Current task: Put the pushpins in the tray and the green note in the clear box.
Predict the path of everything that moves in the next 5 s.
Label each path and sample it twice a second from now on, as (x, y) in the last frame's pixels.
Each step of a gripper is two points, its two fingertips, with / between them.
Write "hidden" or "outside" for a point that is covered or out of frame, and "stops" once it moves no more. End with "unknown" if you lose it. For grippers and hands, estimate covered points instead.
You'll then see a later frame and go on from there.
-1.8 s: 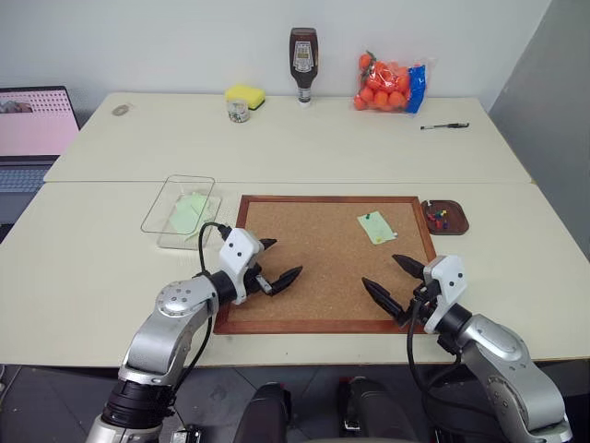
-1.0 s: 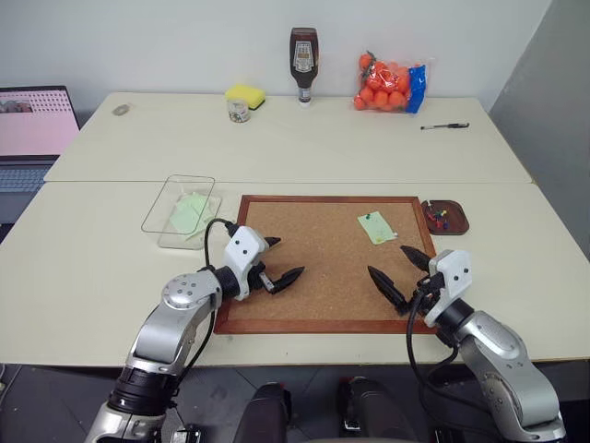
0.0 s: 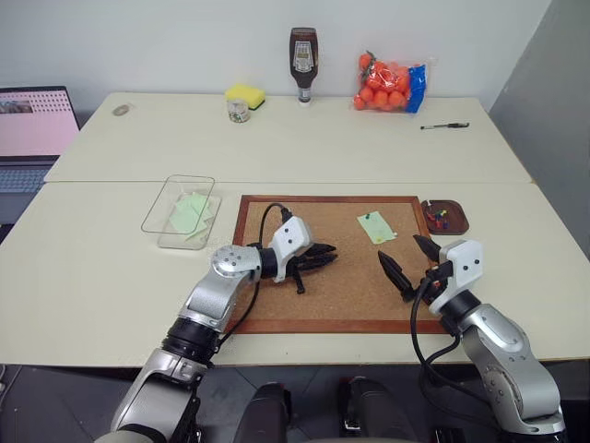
left gripper: (336, 247)/(337, 255) (337, 258)/(338, 259) (338, 259)/(339, 260) (339, 260)/(340, 261) (339, 260)/(340, 262) (339, 260)/(339, 262) (338, 261)/(339, 263) (340, 263)/(340, 265) stops
right gripper: (378, 250)/(413, 235) (377, 239)/(414, 223) (372, 230)/(400, 218) (366, 221)/(386, 212) (363, 215)/(376, 209) (363, 214)/(371, 211) (364, 212)/(368, 211) (365, 200)/(369, 198) (394, 172)/(397, 170) (445, 202)/(447, 200) (448, 213)/(451, 212)

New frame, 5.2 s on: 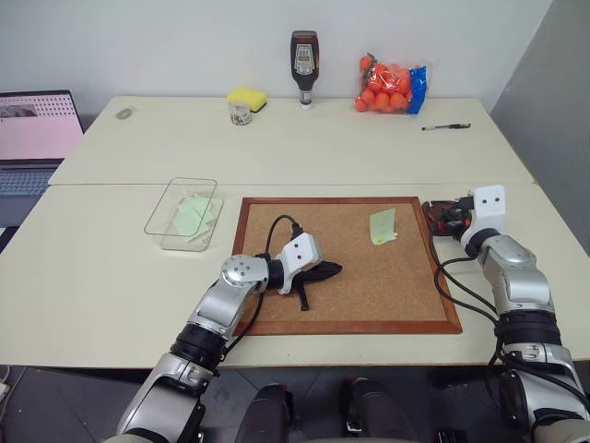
right gripper: (444, 215)/(447, 213) (441, 217)/(456, 206) (432, 220)/(450, 207) (386, 238)/(402, 231) (391, 234)/(399, 232) (392, 226)/(395, 224) (420, 210)/(424, 208) (448, 202)/(454, 200) (440, 205)/(453, 200) (432, 209)/(453, 201) (420, 218)/(442, 205)

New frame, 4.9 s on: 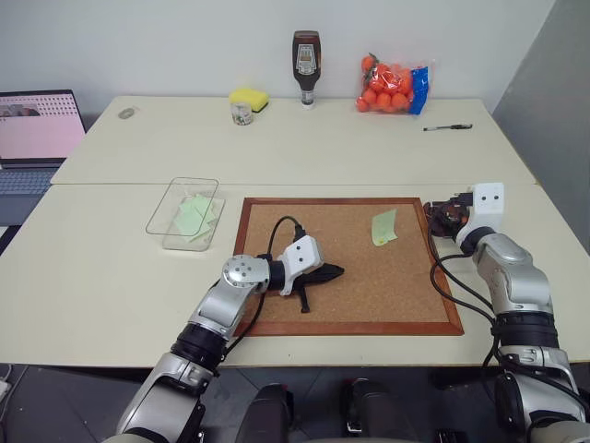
green paper note: (383, 227) (384, 228) (384, 228) (385, 225) (387, 213) (387, 207) (384, 204) (378, 204) (372, 204) (365, 206) (354, 203)
left gripper: (344, 269)/(345, 271) (345, 269)/(345, 272) (345, 269)/(345, 272) (345, 269)/(345, 272) (343, 264)/(344, 268) (334, 236)/(340, 247) (339, 204)/(355, 223) (358, 189)/(378, 211) (366, 195)/(378, 208) (362, 205)/(366, 209) (354, 201)/(355, 204)
right gripper: (432, 212)/(454, 199) (372, 242)/(394, 229) (372, 244)/(390, 233) (378, 237)/(381, 235) (379, 226)/(382, 223) (376, 219)/(378, 216) (372, 216)/(374, 213) (367, 219)/(369, 216) (361, 221)/(363, 218) (358, 217)/(361, 214) (390, 209)/(394, 206)

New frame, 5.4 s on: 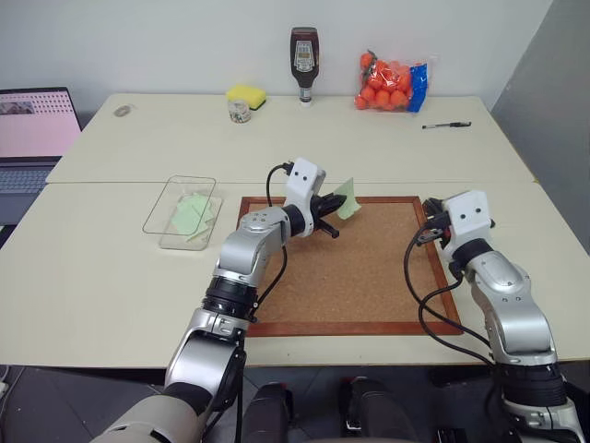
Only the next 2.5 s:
green paper note: (346, 199) (329, 187) (309, 173) (265, 150) (175, 179) (186, 209)
left gripper: (346, 196)/(347, 198) (329, 182)/(330, 185) (311, 169)/(312, 172) (265, 146)/(266, 149) (174, 177)/(177, 179) (159, 197)/(183, 197)
right gripper: (423, 202)/(427, 199) (423, 206)/(435, 198) (414, 204)/(436, 190) (370, 207)/(396, 183) (279, 202)/(298, 169) (280, 211)/(298, 178)

